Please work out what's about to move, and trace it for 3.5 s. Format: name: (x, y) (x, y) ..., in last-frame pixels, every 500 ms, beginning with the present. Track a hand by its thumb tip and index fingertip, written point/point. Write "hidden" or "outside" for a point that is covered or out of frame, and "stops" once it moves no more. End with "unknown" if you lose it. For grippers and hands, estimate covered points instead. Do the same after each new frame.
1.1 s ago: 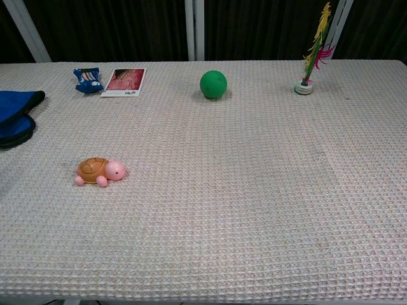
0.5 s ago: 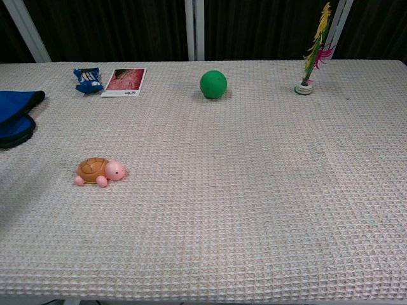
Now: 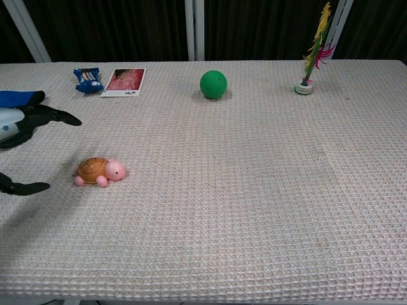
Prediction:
robot hand: (50, 186)/(81, 124) (81, 191)/(99, 152) (89, 181)/(99, 161) (95, 174)/(95, 162) (89, 189)/(105, 146) (95, 184)/(95, 166) (95, 182)/(88, 166) (43, 169)/(56, 112)

